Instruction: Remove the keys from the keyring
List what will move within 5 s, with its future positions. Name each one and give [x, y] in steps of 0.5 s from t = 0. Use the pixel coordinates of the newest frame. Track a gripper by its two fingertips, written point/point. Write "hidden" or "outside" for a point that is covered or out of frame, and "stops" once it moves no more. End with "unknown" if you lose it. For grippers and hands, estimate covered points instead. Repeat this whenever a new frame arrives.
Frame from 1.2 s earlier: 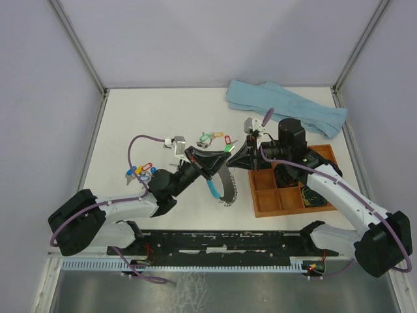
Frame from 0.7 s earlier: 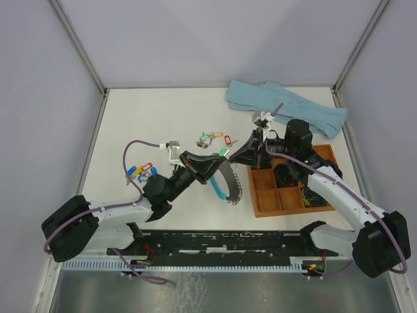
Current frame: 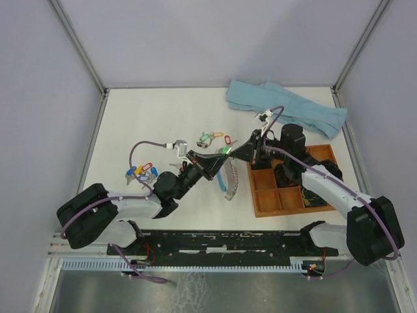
key with green tag: [226, 151] [223, 151] [204, 152] [195, 158] hidden [189, 160] stops
robot's left gripper: [227, 154]/[227, 154] [223, 154]/[223, 154] [199, 154]/[199, 154] [192, 161]/[193, 161] [179, 148]/[192, 142] [153, 122]/[169, 127] [142, 115]/[158, 126] [153, 119]/[168, 133] [158, 123]/[172, 137] [162, 121]/[177, 132] [161, 120]/[176, 130]
robot's right gripper: [231, 154]/[231, 154] [232, 154]/[232, 154] [231, 152]/[231, 152] [234, 157]/[234, 156] [240, 154]/[244, 148] [264, 118]/[284, 97] [280, 114]/[303, 97] [282, 117]/[306, 101] [277, 125]/[300, 109] [283, 124]/[306, 110] [278, 129]/[299, 114]

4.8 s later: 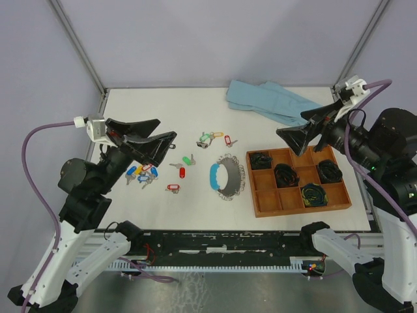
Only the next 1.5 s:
robot's left gripper: [161, 119]/[176, 129] [162, 124]/[176, 136] [164, 126]/[178, 139] [164, 127]/[178, 140]

